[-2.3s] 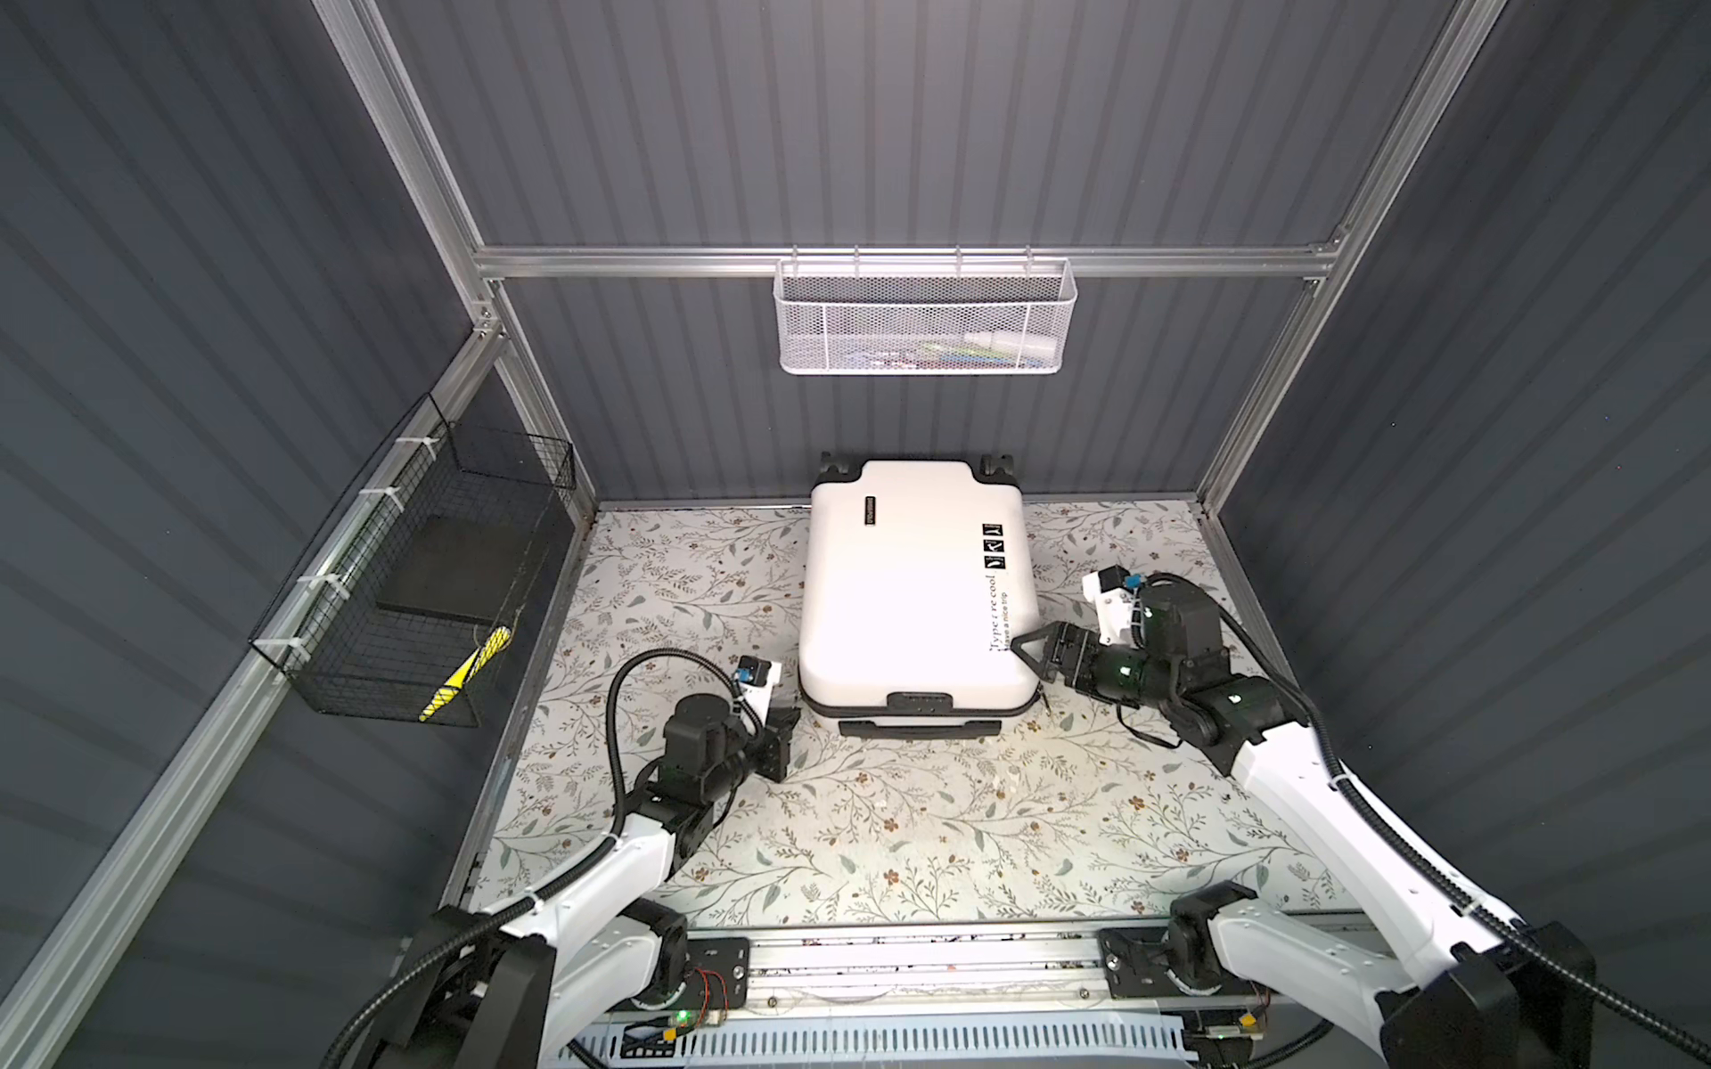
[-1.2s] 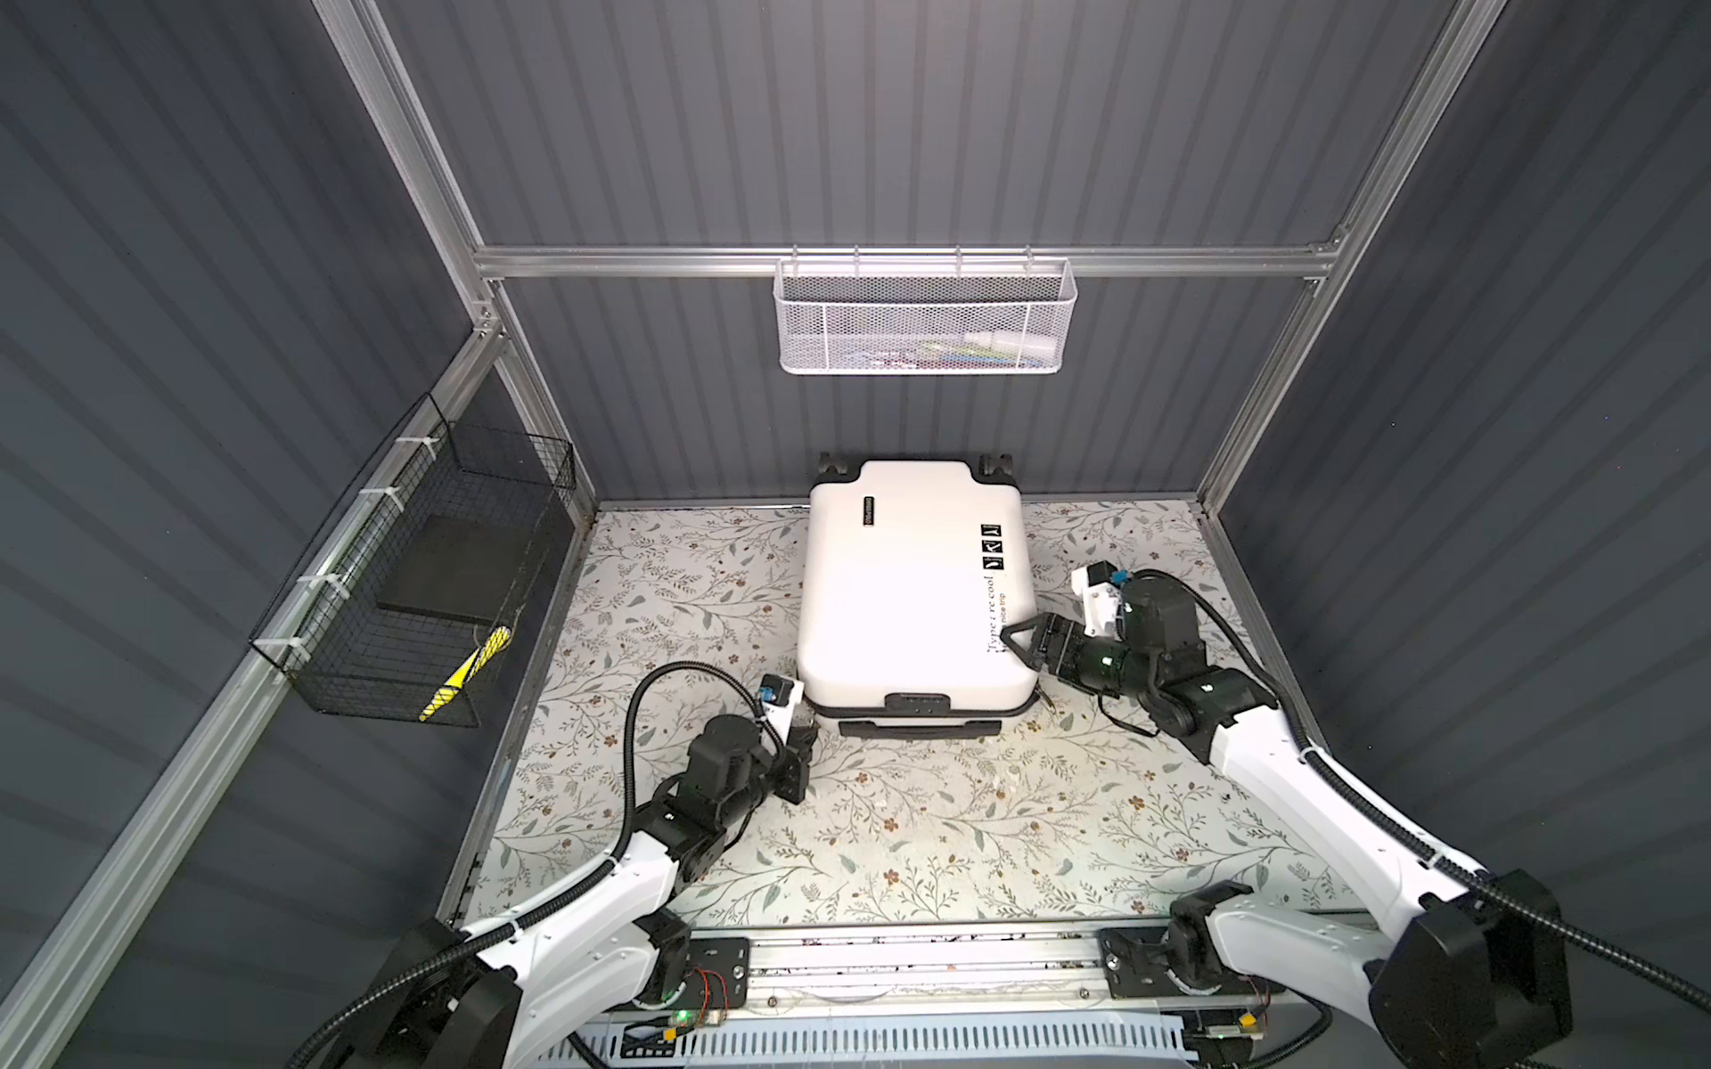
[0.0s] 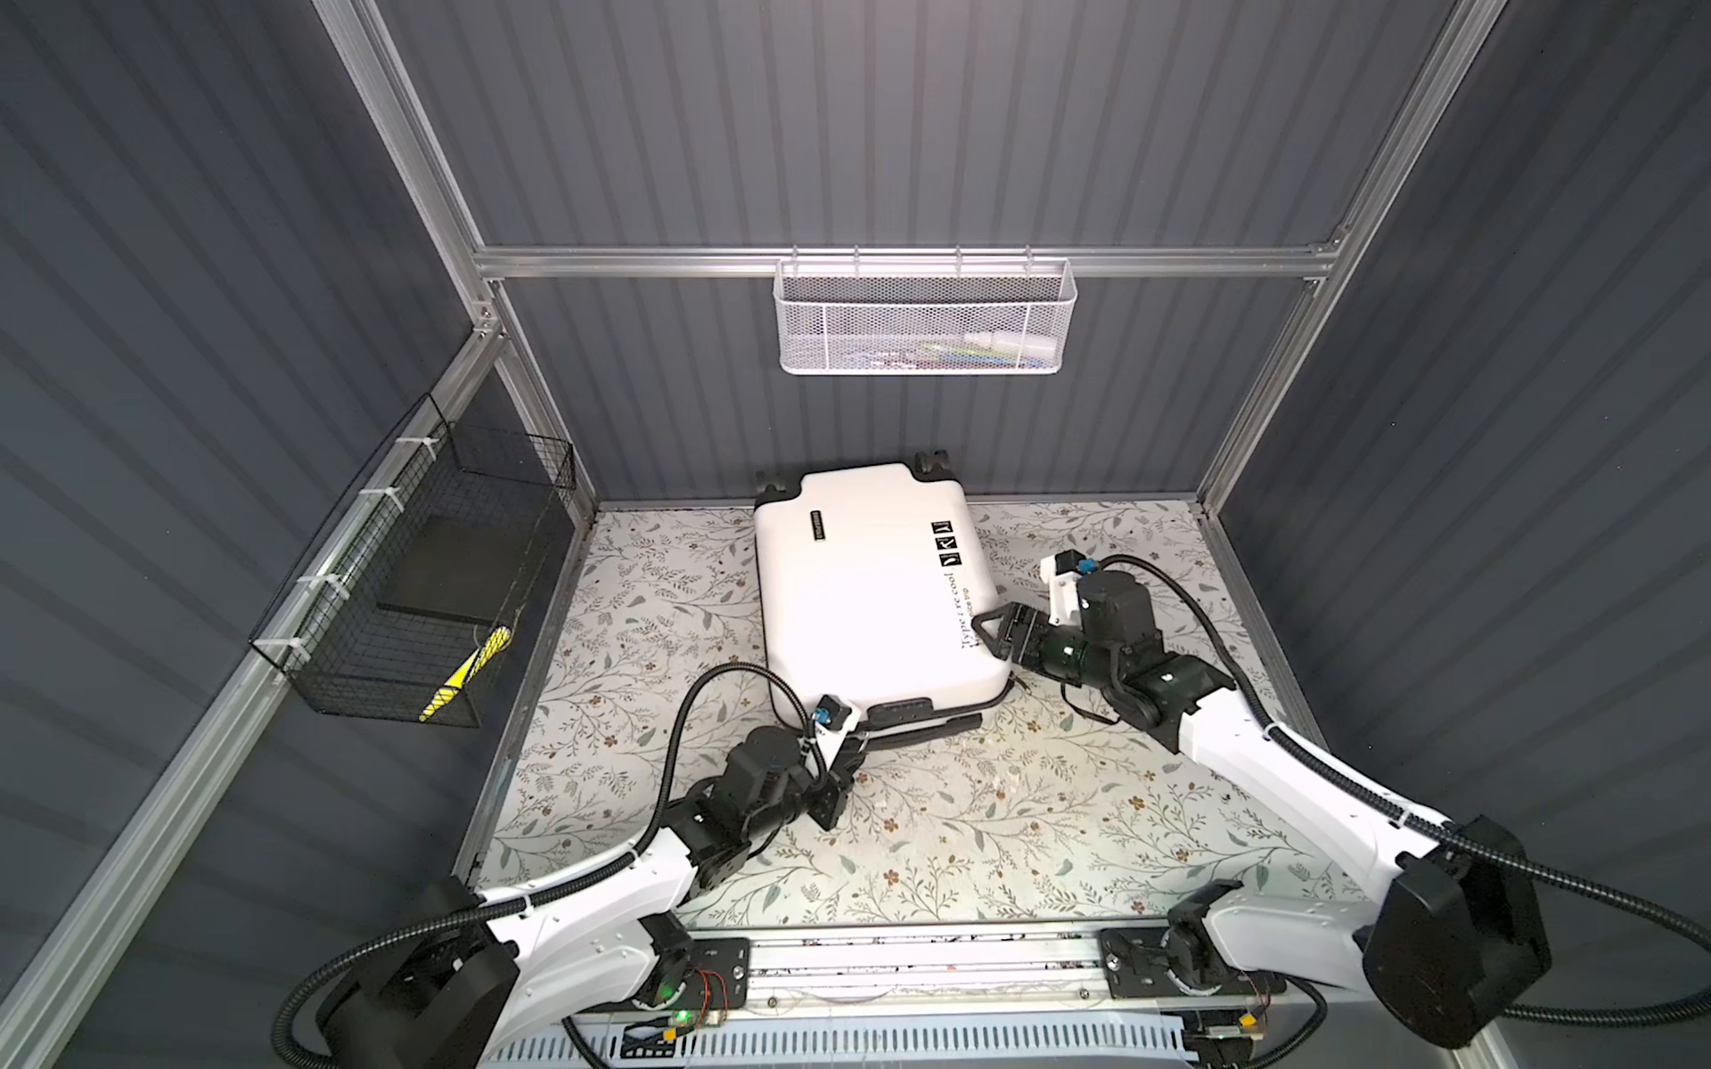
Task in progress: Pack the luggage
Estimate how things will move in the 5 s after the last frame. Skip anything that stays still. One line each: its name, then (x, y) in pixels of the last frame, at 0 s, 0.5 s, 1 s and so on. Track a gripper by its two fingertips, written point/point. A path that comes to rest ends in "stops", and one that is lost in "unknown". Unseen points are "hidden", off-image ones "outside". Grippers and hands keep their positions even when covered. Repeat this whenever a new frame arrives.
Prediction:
white hard-shell suitcase: (880, 601) (865, 604) (865, 609) (846, 607) (821, 608) (815, 606) (823, 613) stops
robot's left gripper: (864, 757)/(865, 758) (862, 756)/(863, 757) (869, 761)/(870, 762) (882, 757)/(883, 758) (896, 748)/(897, 749) (900, 739)/(901, 740) (911, 739)/(920, 750) (888, 696)/(939, 758) (753, 590)/(833, 599) (653, 594)/(719, 570) (699, 591)/(754, 567)
robot's right gripper: (970, 624)/(1004, 638) (953, 630)/(990, 642) (988, 645)/(1018, 660) (958, 650)/(983, 663) (934, 644)/(960, 658) (918, 671)/(945, 685) (967, 642)/(992, 660) (979, 640)/(1005, 659) (986, 620)/(1014, 641) (973, 618)/(1001, 639) (958, 619)/(983, 640)

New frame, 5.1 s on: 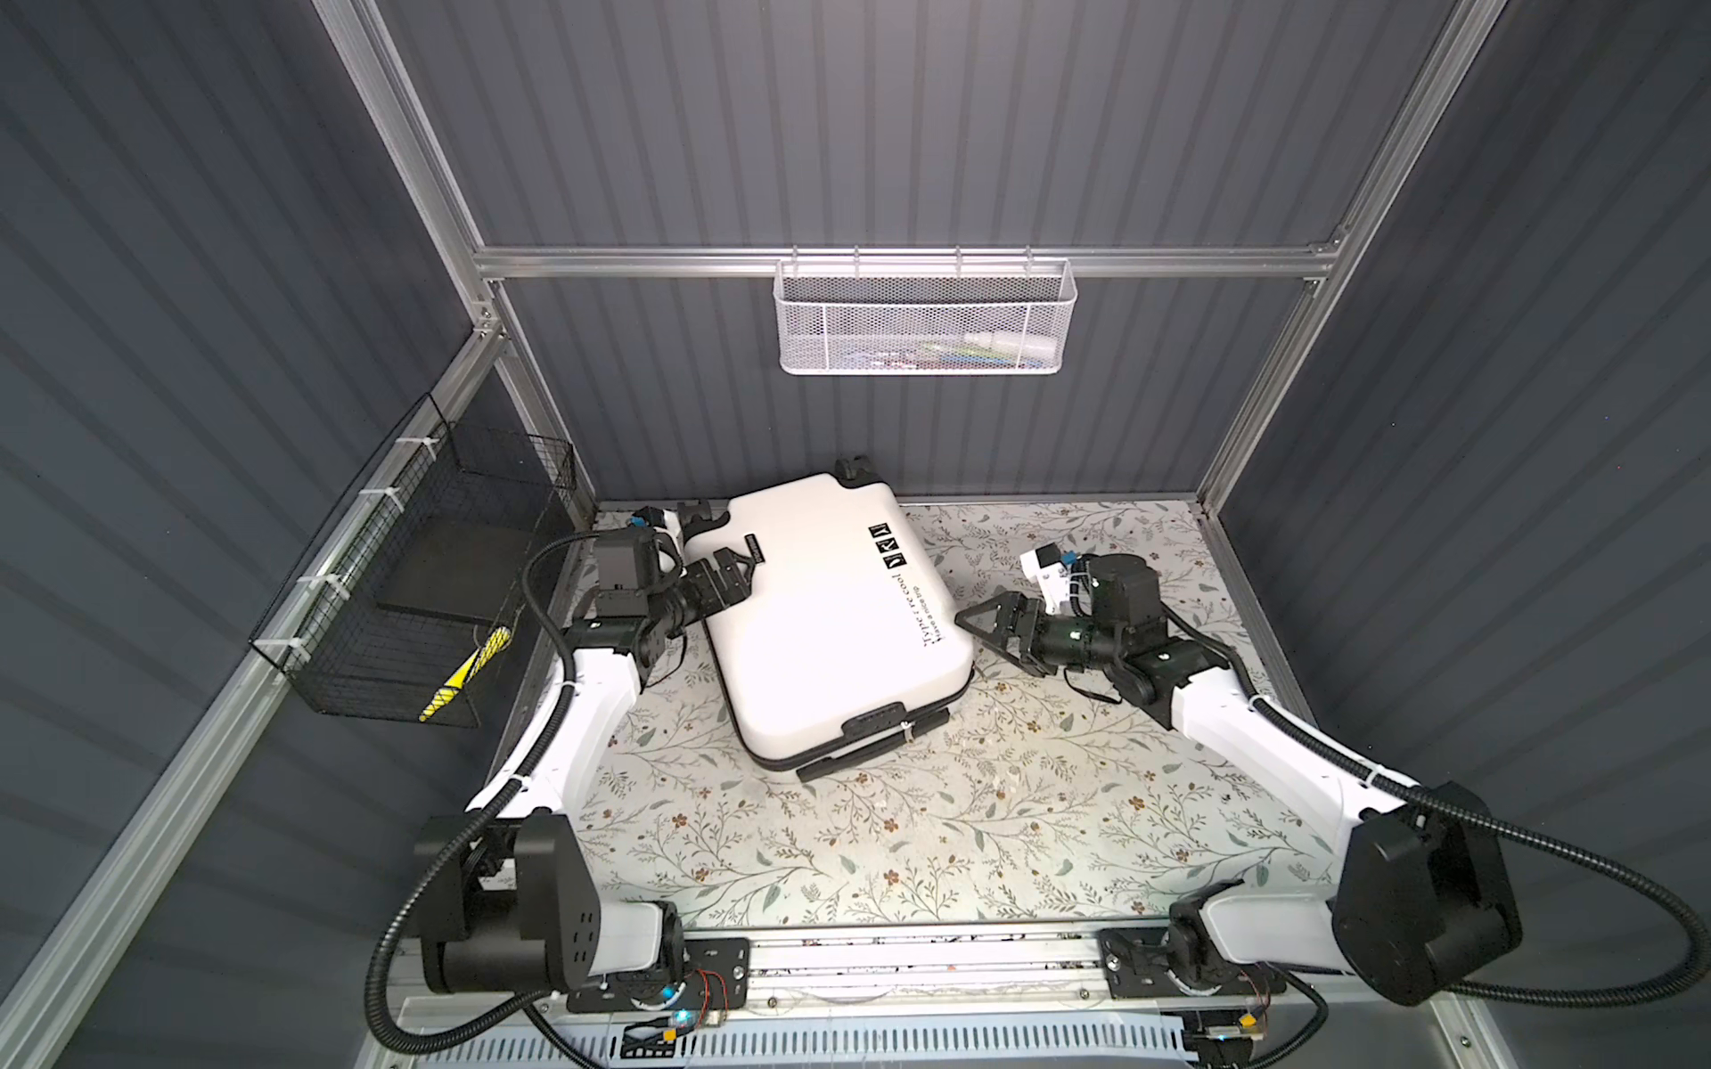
white hard-shell suitcase: (826, 615) (859, 592) stops
robot's left gripper: (701, 589)/(754, 564) (749, 529)/(799, 507) (750, 501)/(801, 481) (728, 537)/(780, 513) (728, 595)/(778, 569) (731, 602)/(779, 576) (731, 613)/(780, 587) (731, 617)/(779, 590) (731, 617)/(779, 590) (731, 617)/(779, 590) (734, 629)/(781, 603)
robot's right gripper: (956, 620)/(981, 641) (955, 644)/(979, 666) (1013, 667)/(1038, 683) (1007, 701)/(1019, 705) (985, 694)/(997, 696) (973, 698)/(984, 698) (981, 705)/(1008, 700) (980, 709)/(1005, 699) (977, 708)/(997, 700) (978, 696)/(988, 692) (978, 699)/(980, 699)

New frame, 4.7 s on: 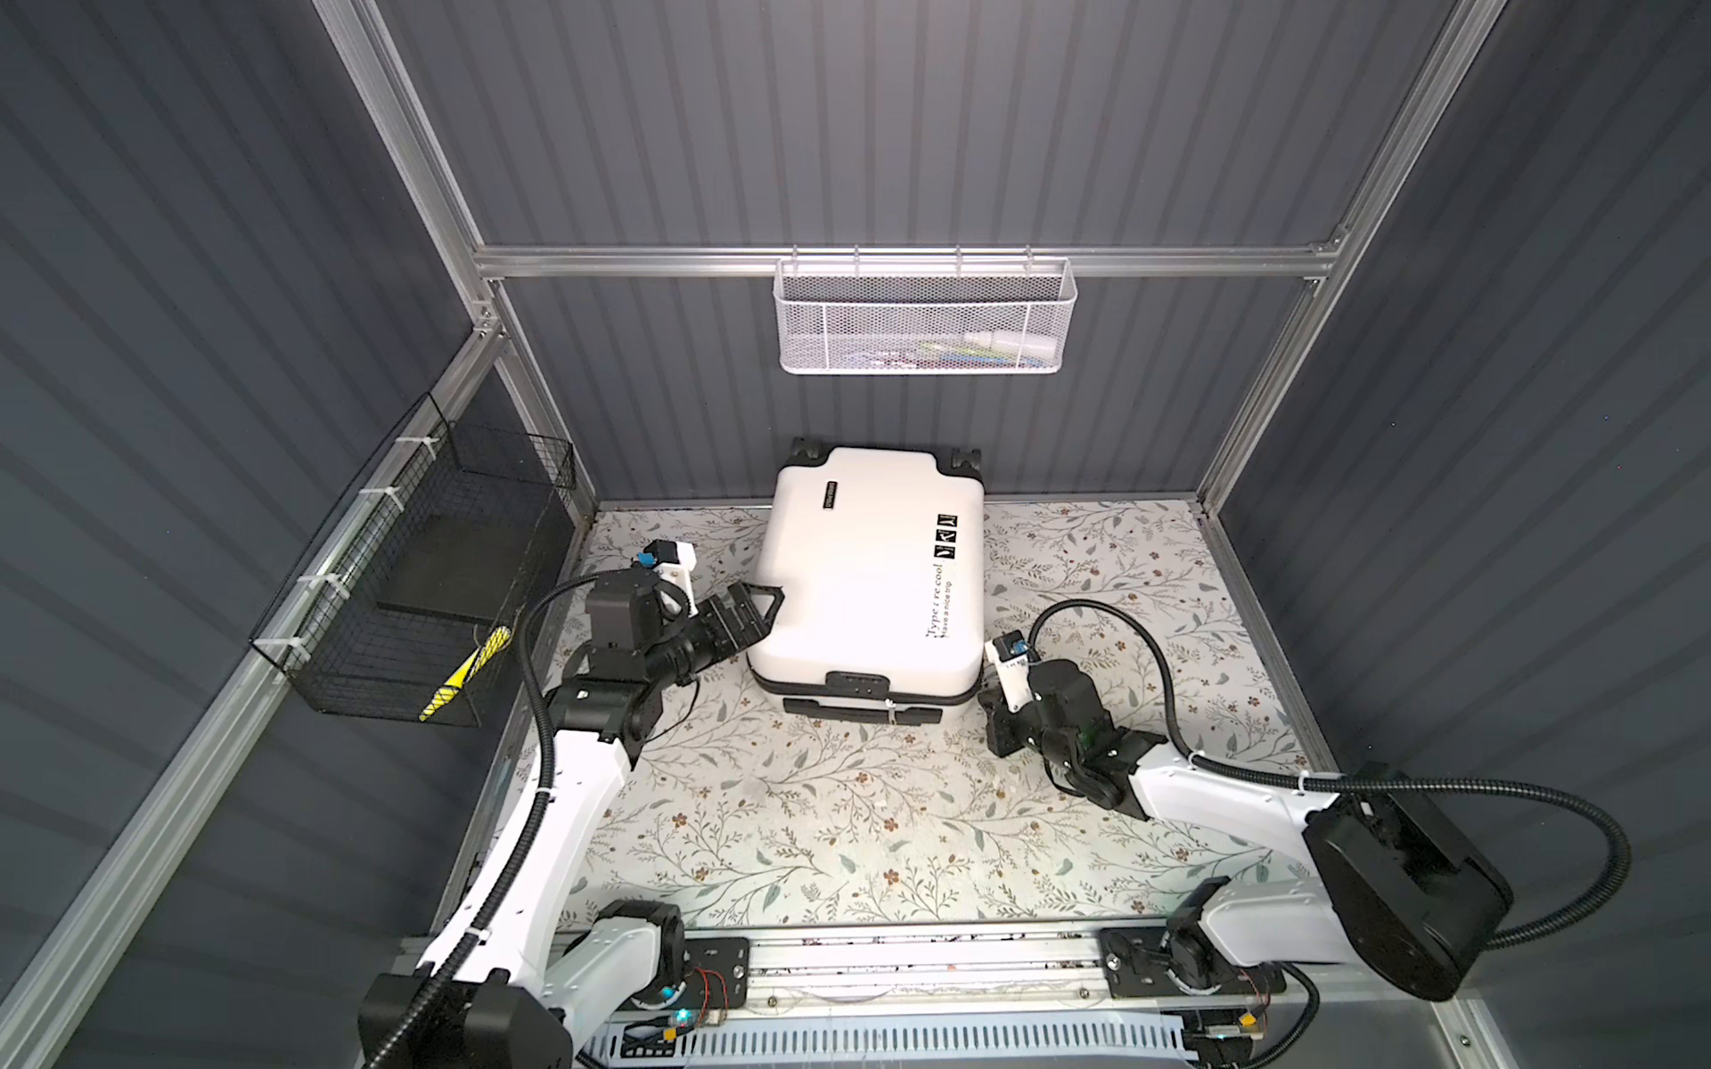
robot's left gripper: (732, 621)/(780, 594) (745, 656)/(794, 631) (753, 674)/(801, 645) (767, 673)/(815, 645) (754, 669)/(803, 645) (772, 728)/(810, 719) (842, 751)/(883, 762) (850, 729)/(882, 735) (856, 730)/(879, 736) (851, 725)/(870, 728) (858, 726)/(866, 728)
robot's right gripper: (979, 698)/(981, 697) (977, 701)/(979, 700) (979, 706)/(980, 706) (958, 732)/(959, 731) stops

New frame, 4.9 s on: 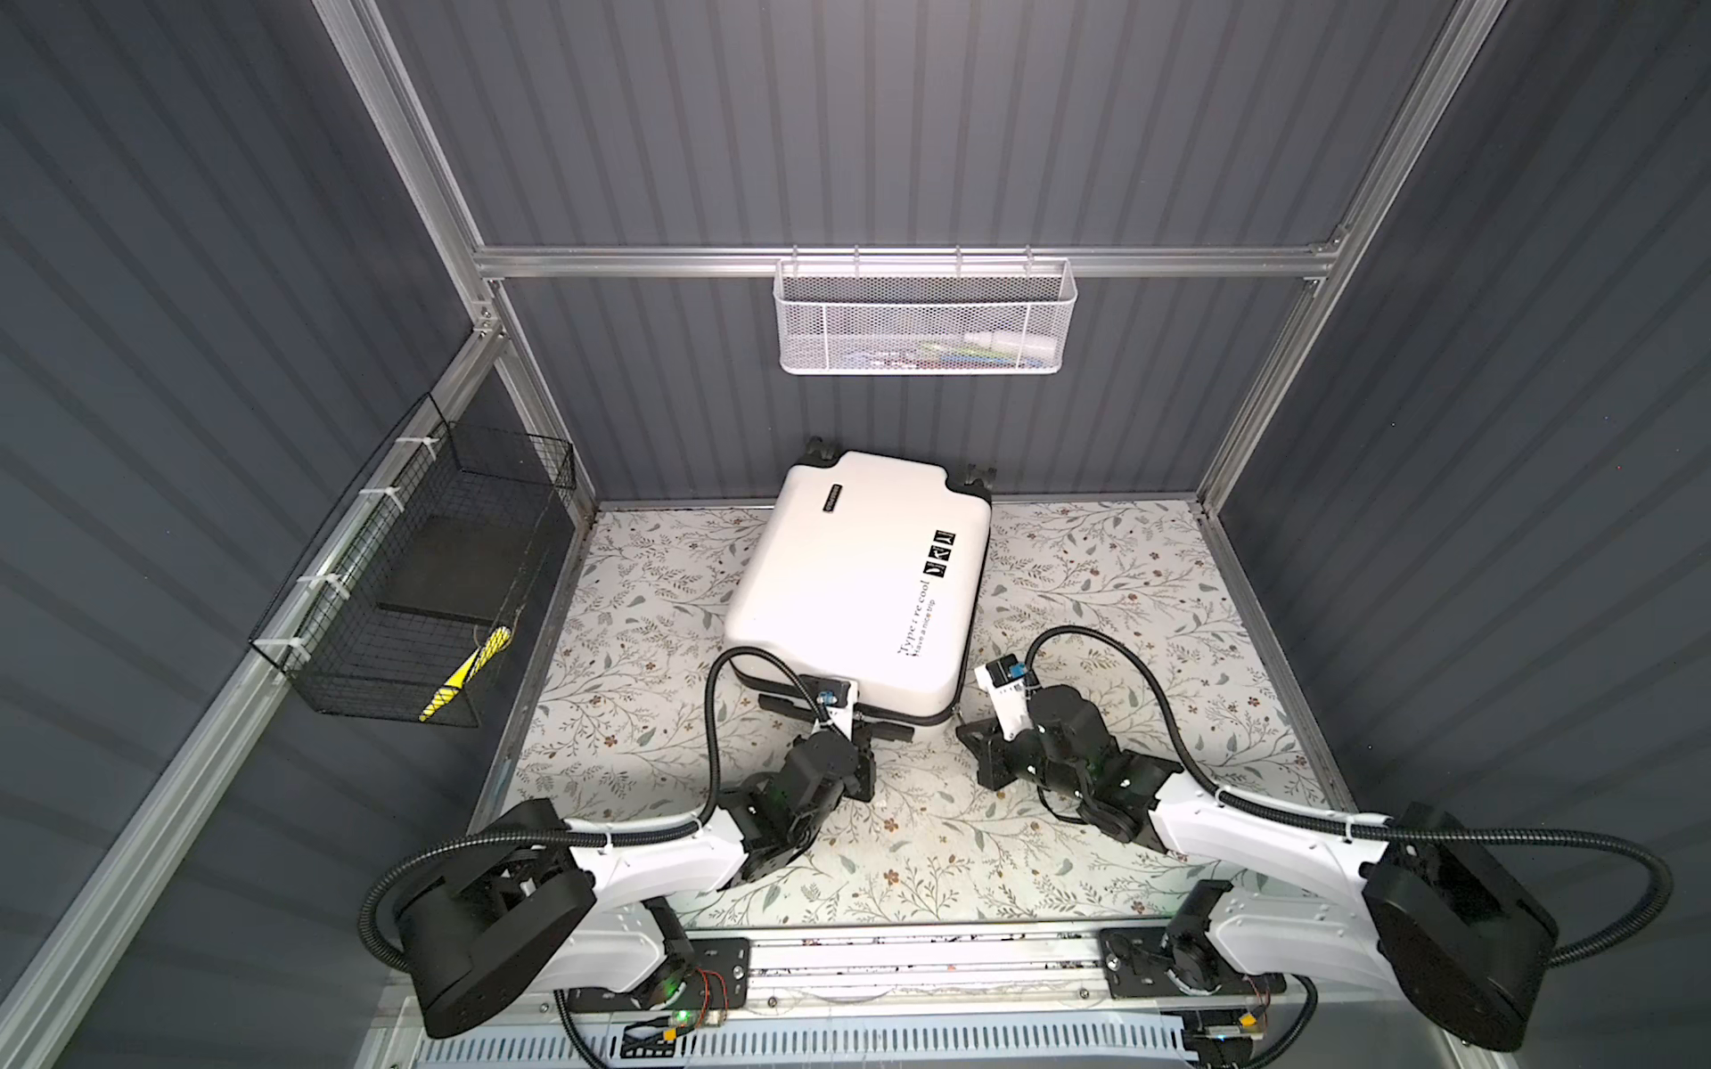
robot's left gripper: (857, 726)/(868, 729) (859, 727)/(861, 728) (864, 734)/(865, 734) (894, 746)/(896, 746) (918, 753)/(919, 754) (941, 755)/(942, 756) (946, 761)/(947, 762) (946, 761)/(947, 762) (943, 759)/(944, 760) (942, 741)/(969, 762) (915, 698)/(979, 742)
robot's right gripper: (957, 732)/(958, 732) (957, 732)/(958, 732) (956, 733)/(957, 732) (956, 735)/(957, 735) (960, 738)/(961, 737) (971, 737)/(972, 736) (981, 748)/(982, 747) (957, 773)/(959, 773) (953, 768)/(953, 768) (976, 743)/(1005, 733) (1031, 708)/(1081, 710)

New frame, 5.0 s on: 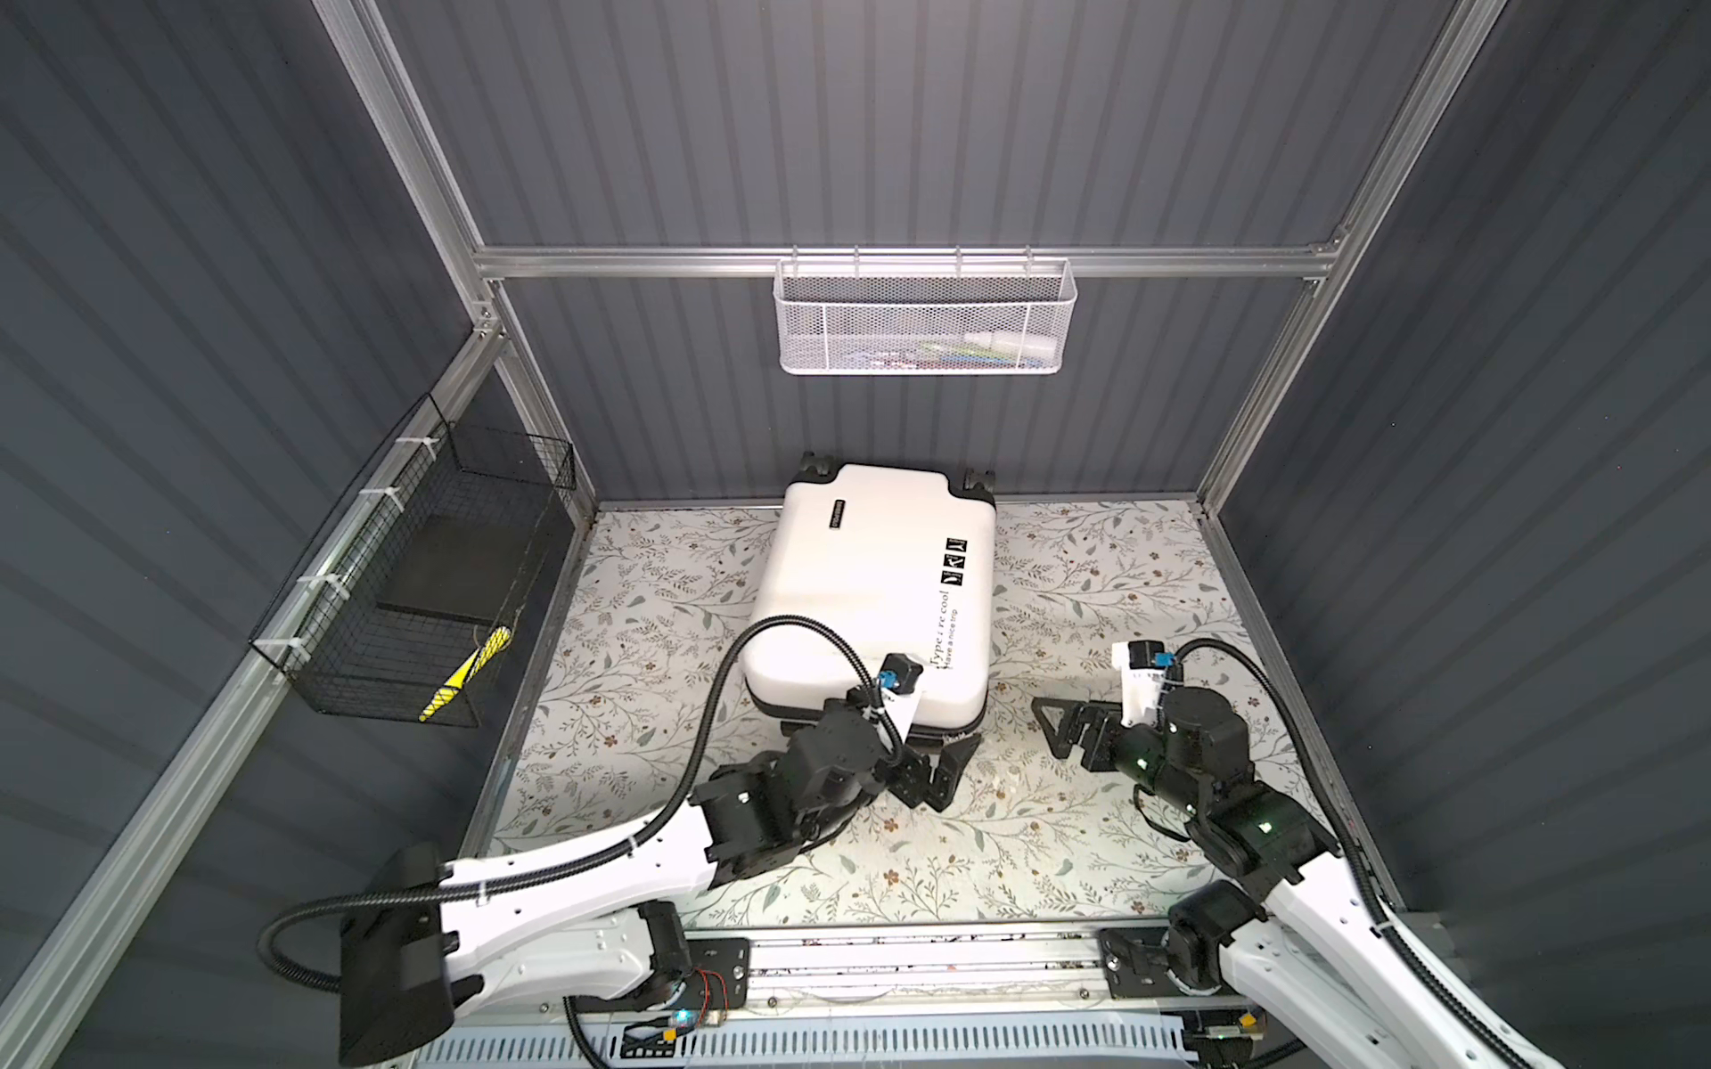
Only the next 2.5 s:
robot's left gripper: (911, 693)/(976, 737) (714, 555)/(798, 558) (621, 616)/(693, 598) (643, 664)/(710, 653) (668, 660)/(729, 656) (672, 651)/(733, 648)
robot's right gripper: (1034, 703)/(1085, 706) (1101, 625)/(1167, 650) (1179, 632)/(1248, 675) (1153, 659)/(1223, 687) (1130, 643)/(1198, 659) (1127, 628)/(1193, 642)

